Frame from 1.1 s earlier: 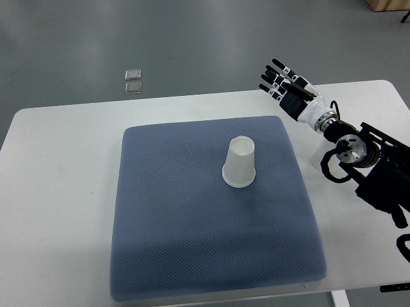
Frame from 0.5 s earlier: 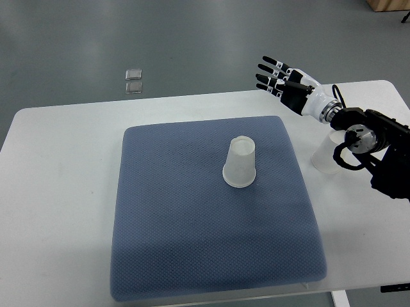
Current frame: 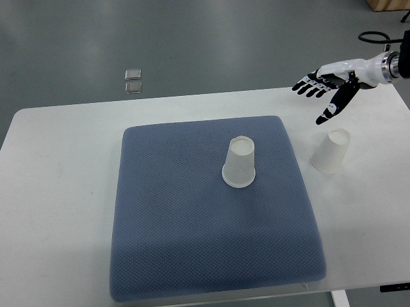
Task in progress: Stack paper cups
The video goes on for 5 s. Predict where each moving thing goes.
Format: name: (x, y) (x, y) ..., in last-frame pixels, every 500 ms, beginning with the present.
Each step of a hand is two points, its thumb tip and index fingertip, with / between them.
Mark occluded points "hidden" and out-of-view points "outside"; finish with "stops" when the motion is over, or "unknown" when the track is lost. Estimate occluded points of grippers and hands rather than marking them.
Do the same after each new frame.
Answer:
white paper cup: (331, 151) (331, 151) (331, 151) (331, 151) (331, 151) (331, 151) (331, 151) (331, 151) (331, 147) (335, 115) (333, 76)
five-fingered robot hand: (317, 123)/(293, 89) (360, 94)/(319, 63) (380, 86)/(333, 56) (367, 109)/(330, 80) (356, 132)/(326, 104) (348, 147)/(322, 120) (347, 159)/(322, 132) (341, 159)/(319, 134) (339, 148)/(324, 135) (343, 115)/(326, 102) (346, 72)/(323, 60)

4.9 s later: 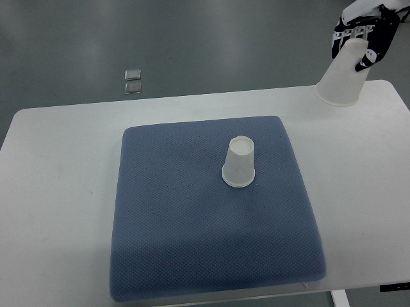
white paper cup: (344, 73) (292, 86) (240, 99) (236, 115) (241, 125) (243, 130) (243, 134) (242, 139) (240, 154) (240, 158) (240, 158)
five-fingered robot hand: (357, 70)/(334, 57) (303, 83)/(280, 71) (250, 96)/(226, 84) (244, 112)/(222, 101) (249, 123)/(228, 112) (250, 128)/(230, 117) (250, 132)/(231, 121) (250, 138)/(230, 125) (249, 137)/(228, 123) (244, 97)/(230, 75) (265, 51)/(256, 34)

